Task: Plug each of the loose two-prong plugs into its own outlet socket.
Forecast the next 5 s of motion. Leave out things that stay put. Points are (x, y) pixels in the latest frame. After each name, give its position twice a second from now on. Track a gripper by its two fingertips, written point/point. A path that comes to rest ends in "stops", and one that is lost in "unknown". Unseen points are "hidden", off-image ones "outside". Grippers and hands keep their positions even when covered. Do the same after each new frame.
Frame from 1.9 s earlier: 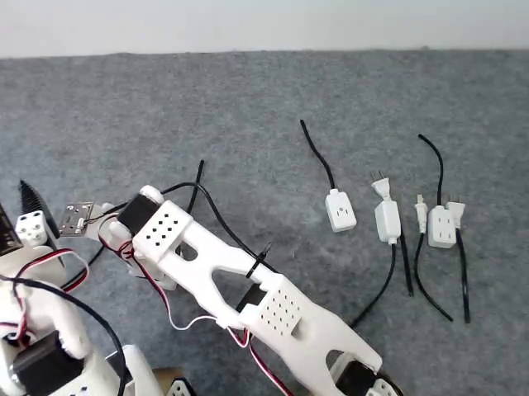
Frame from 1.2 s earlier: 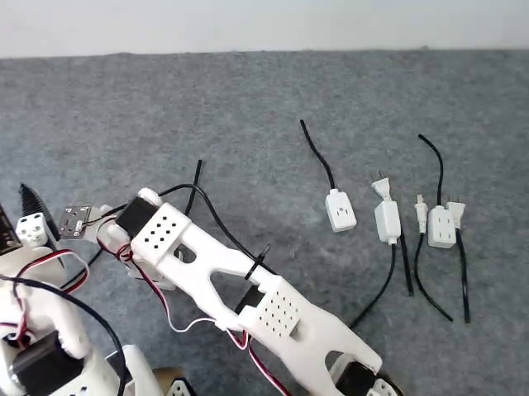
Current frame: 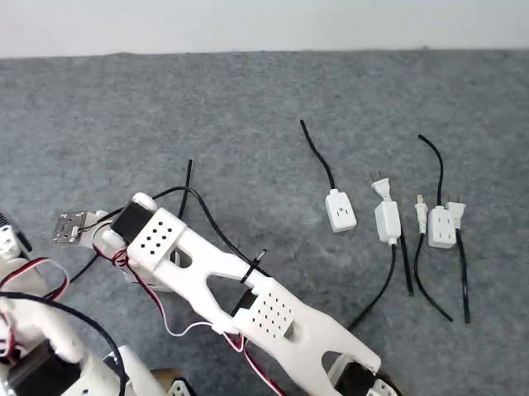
white outlet socket with black cord: (157, 272) (165, 267) (167, 266) (167, 266) (167, 266) (167, 266) hidden (53, 307) hidden (46, 306) (46, 306)
white two-prong plug with black cord: hidden hidden (164, 260) hidden hidden hidden hidden hidden hidden (44, 329) (44, 329)
left gripper: (0, 224)/(0, 208) (0, 220)/(0, 204) (50, 161)/(87, 156) (96, 185)/(142, 185) (133, 232)/(177, 235) (169, 279)/(212, 285) (99, 278)/(129, 271) (35, 283)/(57, 279) (59, 198)/(93, 199) (109, 106)/(150, 103) (134, 70)/(176, 64)
right gripper: (147, 276)/(162, 261) (142, 256)/(159, 236) (206, 130)/(239, 109) (263, 103)/(304, 81) (301, 105)/(348, 81) (339, 107)/(392, 81) (336, 111)/(389, 85) (328, 120)/(380, 95) (326, 128)/(377, 105) (363, 120)/(417, 111) (341, 169)/(382, 163)

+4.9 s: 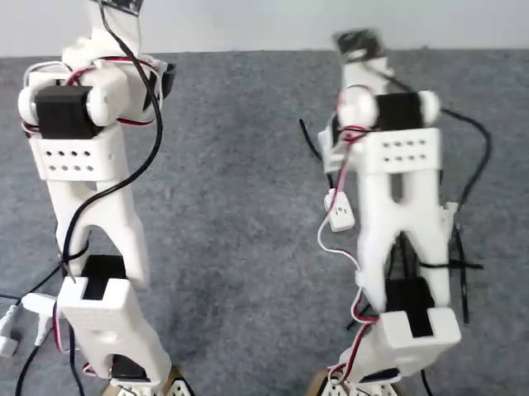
white outlet socket with black cord: (340, 210) (340, 210) (333, 211) (325, 212) stops
left gripper: (132, 70)/(174, 64) (139, 68)/(182, 62) (141, 74)/(184, 70) (144, 80)/(186, 78) (146, 82)/(188, 81) (147, 84)/(189, 83) (147, 85)/(189, 84) (147, 85)/(189, 84) (147, 85)/(189, 84) (147, 85)/(189, 84) (153, 85)/(195, 86)
right gripper: (343, 157)/(384, 153) (331, 216)/(372, 206) (338, 221)/(378, 214) (346, 226)/(383, 223) (366, 220)/(401, 221) (389, 211)/(423, 216) (401, 212)/(434, 218) (390, 212)/(425, 219) (372, 214)/(407, 218) (366, 216)/(401, 219) (371, 215)/(405, 219)

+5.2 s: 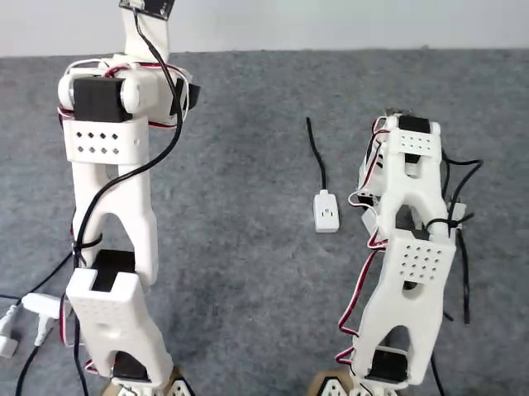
white outlet socket with black cord: (380, 226) (379, 228) (380, 228) (380, 229) (379, 229) (372, 227) (352, 221) (357, 226) hidden hidden hidden
white two-prong plug with black cord: (422, 215) hidden hidden hidden hidden hidden (374, 178) (322, 162) (309, 150) (296, 137) hidden
left gripper: (157, 85)/(199, 87) (156, 85)/(198, 87) (156, 85)/(198, 87) (156, 85)/(198, 87) (157, 85)/(199, 87) (161, 85)/(203, 87) (159, 84)/(201, 86) (144, 78)/(186, 78) (175, 61)/(217, 72) (207, 45)/(247, 67) (242, 65)/(283, 94)
right gripper: (374, 215)/(408, 219) (380, 216)/(417, 221) (387, 216)/(419, 222) (393, 216)/(421, 222) (397, 216)/(418, 222) (395, 208)/(408, 213) (368, 178)/(381, 181) (316, 161)/(330, 159) (303, 152)/(317, 144) (290, 142)/(304, 130) (285, 147)/(300, 133)

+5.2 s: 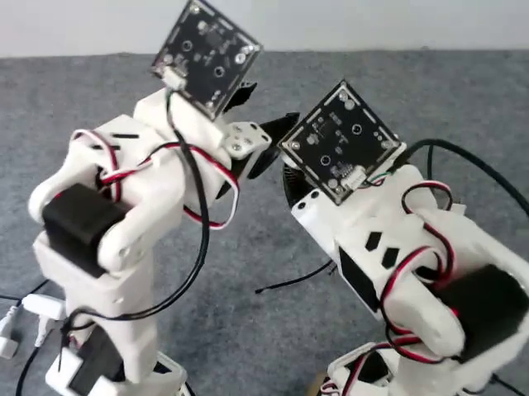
white two-prong plug with black cord: hidden hidden hidden hidden hidden hidden (285, 156) (300, 170) (300, 189) (277, 180) (275, 179)
left gripper: (257, 82)/(299, 113) (256, 99)/(296, 128) (261, 95)/(297, 128) (269, 91)/(297, 134) (273, 111)/(303, 155) (274, 125)/(305, 166) (264, 111)/(298, 143) (266, 112)/(303, 137) (245, 133)/(278, 155) (105, 148)/(139, 152) (31, 160)/(67, 154)
right gripper: (285, 153)/(300, 139) (269, 169)/(284, 155) (269, 170)/(284, 156) (281, 165)/(296, 151) (282, 165)/(297, 151) (283, 166)/(298, 151) (285, 168)/(300, 154) (295, 177)/(310, 163) (298, 194)/(313, 181) (285, 182)/(301, 172) (286, 179)/(303, 172)

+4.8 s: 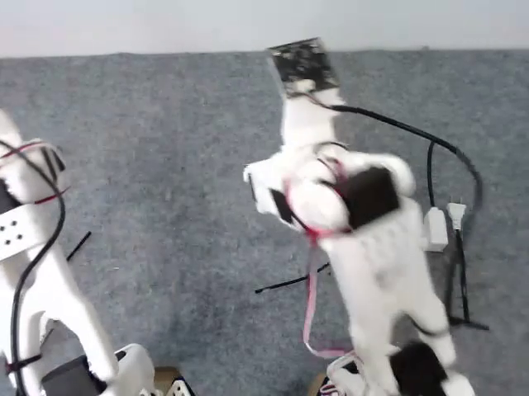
white two-prong plug with black cord: (263, 174) (293, 185) (323, 196) (340, 202) (338, 201) (337, 200) hidden hidden (344, 198) (344, 198) (348, 201)
left gripper: (21, 157)/(56, 151) (47, 165)/(83, 158) (73, 173)/(110, 166) (90, 178)/(127, 171) (92, 180)/(129, 174) (93, 181)/(130, 176) stops
right gripper: (277, 175)/(293, 167) (301, 186)/(317, 179) (325, 198)/(340, 192) (338, 204)/(353, 200) (336, 203)/(351, 200) (334, 201)/(350, 198) (331, 197)/(348, 195) (331, 197)/(349, 195) (332, 198)/(351, 196) (332, 199)/(353, 197) (338, 204)/(361, 202)

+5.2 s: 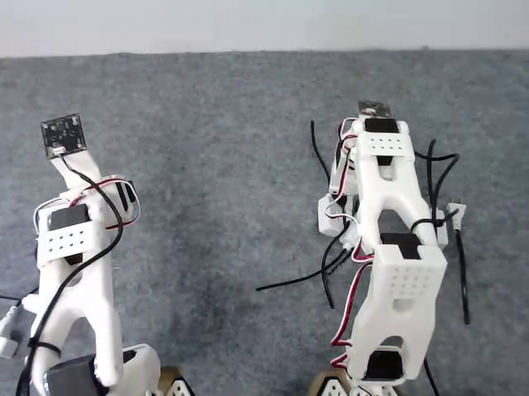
white two-prong plug with black cord: (350, 204) (352, 204) (353, 204) hidden (316, 158) hidden hidden hidden hidden (257, 282) (256, 283)
left gripper: (95, 186)/(132, 181) (105, 185)/(143, 182) (114, 184)/(153, 183) (135, 168)/(174, 169) (190, 159)/(229, 167) (208, 191)/(245, 217) (204, 211)/(237, 246) (211, 211)/(238, 245) (221, 212)/(247, 244) (228, 214)/(252, 248) (230, 215)/(250, 256)
right gripper: (342, 206)/(365, 205) (344, 208)/(364, 207) (346, 210)/(363, 209) (361, 181)/(375, 181) (335, 164)/(349, 157) (269, 223)/(280, 209) (245, 269)/(255, 254) (253, 282)/(263, 267) (259, 287)/(269, 273) stops

